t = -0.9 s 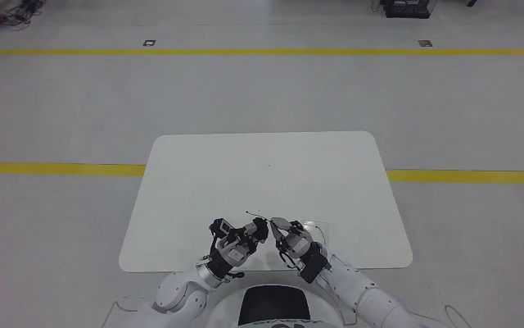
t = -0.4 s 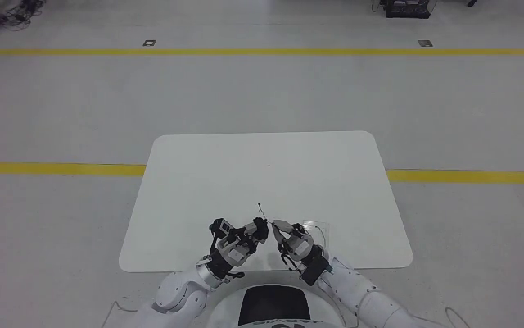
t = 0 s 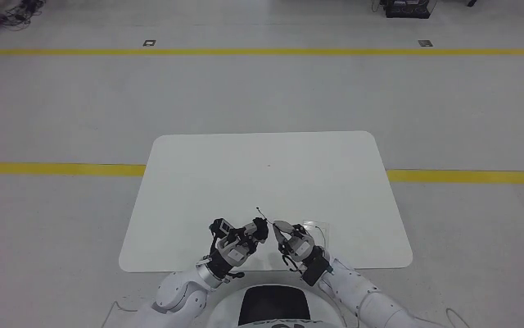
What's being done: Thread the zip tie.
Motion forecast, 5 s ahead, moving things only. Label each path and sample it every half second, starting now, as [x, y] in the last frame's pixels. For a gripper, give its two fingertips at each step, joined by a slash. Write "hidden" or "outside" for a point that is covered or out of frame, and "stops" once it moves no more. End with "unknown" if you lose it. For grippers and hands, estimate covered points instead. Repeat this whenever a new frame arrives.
black zip tie: [267, 220] [268, 221] [269, 222] [268, 225] [267, 228] [266, 229] [266, 231] [265, 232] [264, 233] [264, 233] [268, 226]
robot's right gripper: [273, 224]/[274, 224] [273, 225]/[273, 225] [273, 227]/[273, 227] [269, 231]/[270, 231] [266, 234]/[267, 233] [263, 235]/[263, 235] [262, 236]/[262, 235] [260, 238]/[260, 237] [259, 239]/[259, 238] [260, 240]/[260, 240] [254, 261]/[276, 224]

